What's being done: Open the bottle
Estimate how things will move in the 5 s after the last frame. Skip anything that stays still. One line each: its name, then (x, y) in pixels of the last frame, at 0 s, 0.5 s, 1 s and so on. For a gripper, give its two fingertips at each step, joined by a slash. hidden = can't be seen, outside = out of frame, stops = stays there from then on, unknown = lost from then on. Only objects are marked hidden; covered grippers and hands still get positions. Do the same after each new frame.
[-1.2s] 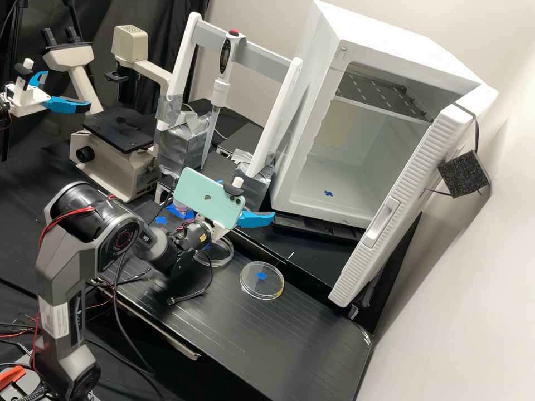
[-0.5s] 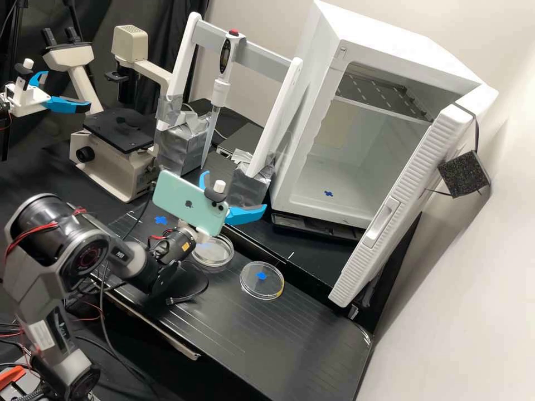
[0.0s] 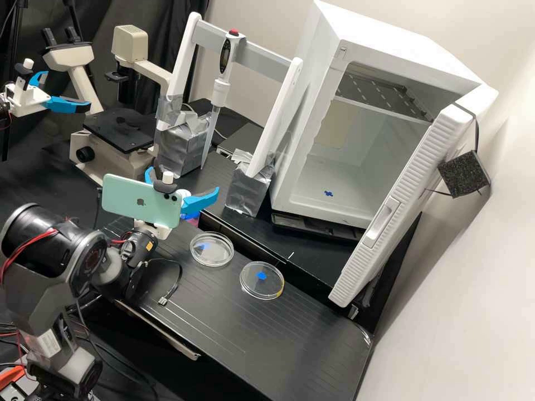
blue bottle cap: (182, 195) (182, 195) (182, 195) (182, 195) (182, 195) (182, 195) (183, 195) (183, 195) (183, 194) (184, 191) (188, 184)
robot's right gripper: (220, 191)/(152, 169) (221, 195)/(155, 173) (214, 193)/(158, 177) (192, 184)/(183, 181) (192, 184)/(183, 182) (192, 185)/(183, 183) (192, 185)/(183, 183) (194, 186)/(185, 183) (194, 186)/(185, 184) (194, 186)/(185, 183) (196, 177)/(187, 174)

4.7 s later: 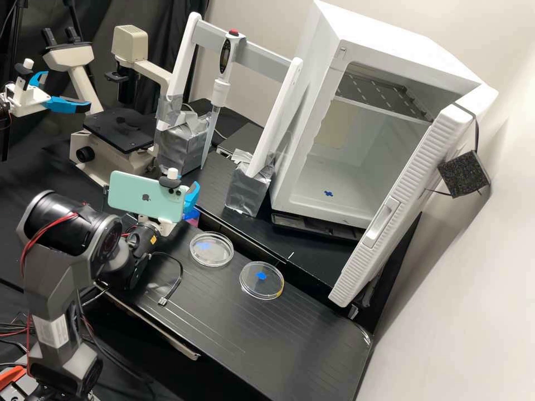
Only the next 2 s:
blue bottle cap: (185, 190) (190, 180) (176, 192) (166, 206) (166, 212)
robot's right gripper: (194, 182)/(185, 180) (201, 173)/(192, 169) (185, 184)/(175, 181) (173, 201)/(164, 198) (201, 216)/(131, 196)

